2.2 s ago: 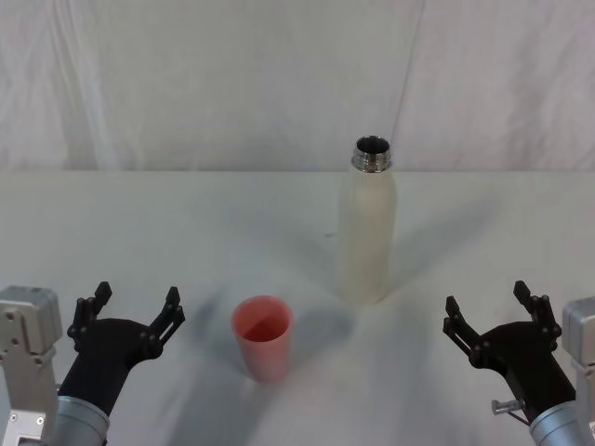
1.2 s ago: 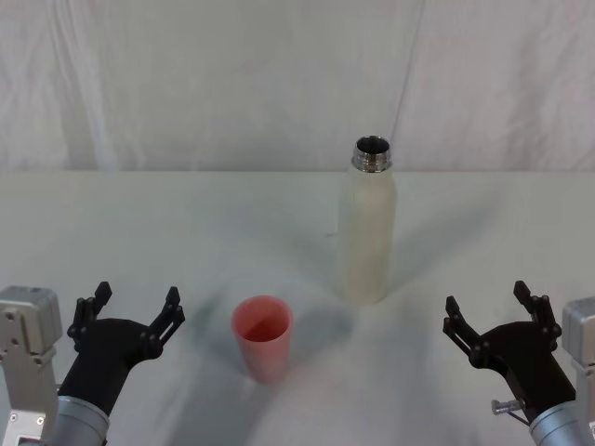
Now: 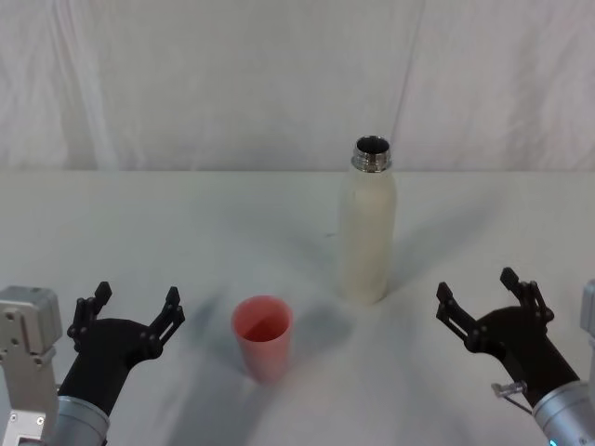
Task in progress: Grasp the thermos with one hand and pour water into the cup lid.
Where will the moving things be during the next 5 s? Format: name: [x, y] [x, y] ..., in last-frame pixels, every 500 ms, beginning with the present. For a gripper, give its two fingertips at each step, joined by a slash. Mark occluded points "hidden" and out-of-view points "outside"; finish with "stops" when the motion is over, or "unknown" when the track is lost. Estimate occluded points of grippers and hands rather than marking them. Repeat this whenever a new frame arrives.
robot's right gripper: [436, 279]/[497, 267] [413, 257]/[469, 242] [362, 246]/[413, 229] [344, 245]/[393, 227] [336, 241]/[384, 223] [325, 236]/[373, 219] [324, 233]/[371, 217] stops

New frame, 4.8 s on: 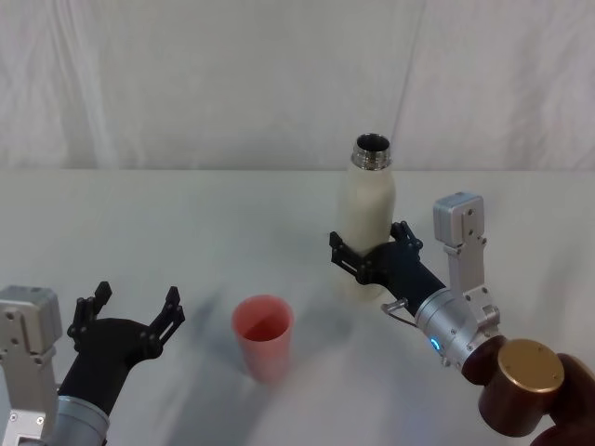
cream thermos with steel neck: [365, 221] [375, 206] [386, 186] [409, 197] [413, 203] [403, 217] [395, 229] [388, 241] [379, 246] [369, 252] [357, 259]
robot's right gripper: [326, 232]/[371, 216] [335, 221]/[380, 205] [347, 203]/[393, 179] [370, 216]/[416, 189] [375, 226]/[422, 193] [372, 239]/[418, 199] [370, 255]/[412, 209] [371, 264]/[408, 216] [368, 270]/[400, 221] [359, 269]/[386, 218] [342, 277]/[365, 225]

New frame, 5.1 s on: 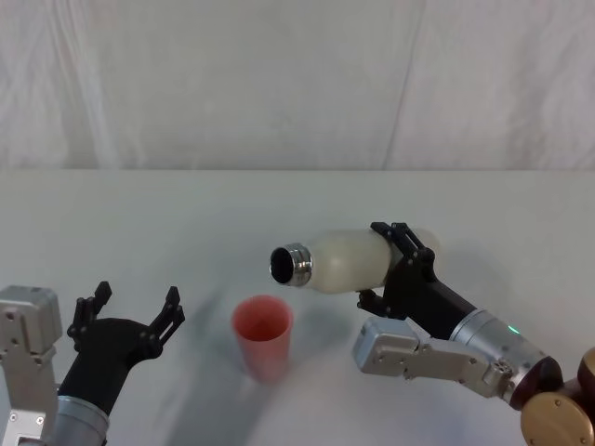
cream thermos with steel neck: [355, 260] [359, 262] [361, 259] [361, 253] [358, 245] [355, 244] stops
robot's right gripper: [341, 276]/[364, 225] [346, 277]/[368, 226] [349, 274]/[371, 224] [349, 268]/[369, 217] [346, 258]/[364, 208] [342, 258]/[358, 208] [341, 260]/[353, 211] stops

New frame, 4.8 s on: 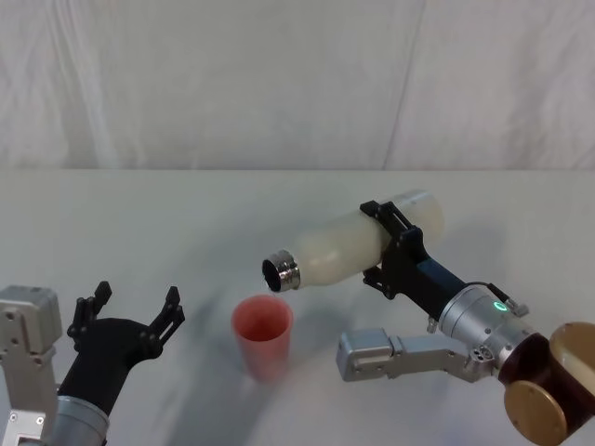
cream thermos with steel neck: [354, 242] [352, 246] [349, 249] stops
robot's right gripper: [344, 254]/[354, 206] [341, 258]/[351, 210] [338, 261]/[347, 213] stops

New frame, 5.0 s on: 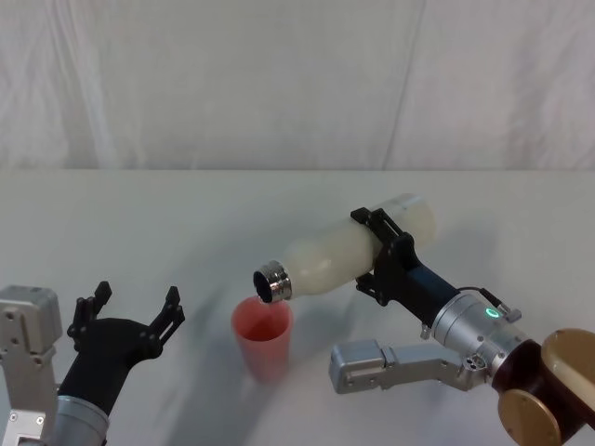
cream thermos with steel neck: [346, 250] [346, 252] [345, 253] [341, 255] [344, 238] [351, 221] [378, 204] [406, 194] [420, 197] [425, 206] [429, 216]
robot's right gripper: [336, 261]/[344, 213] [335, 262]/[344, 215] [334, 263]/[343, 215] [331, 265]/[342, 216] [329, 260]/[347, 209] [337, 240]/[371, 190] [350, 226]/[395, 184] [369, 215]/[418, 183] [380, 214]/[428, 190] [383, 221]/[431, 199] [388, 230]/[436, 211]

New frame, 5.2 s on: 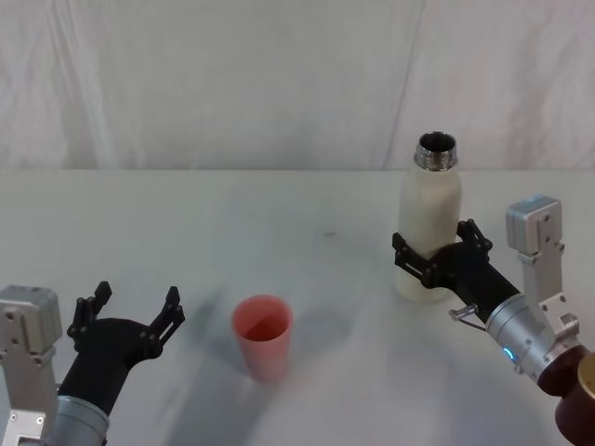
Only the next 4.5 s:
robot's right gripper: [389, 232]/[436, 213] [389, 230]/[436, 213] [391, 232]/[438, 216] [388, 233]/[436, 216] [388, 233]/[435, 216] [388, 233]/[435, 216] [387, 234]/[437, 216] [387, 234]/[437, 216] [393, 234]/[442, 217] [400, 240]/[449, 224]

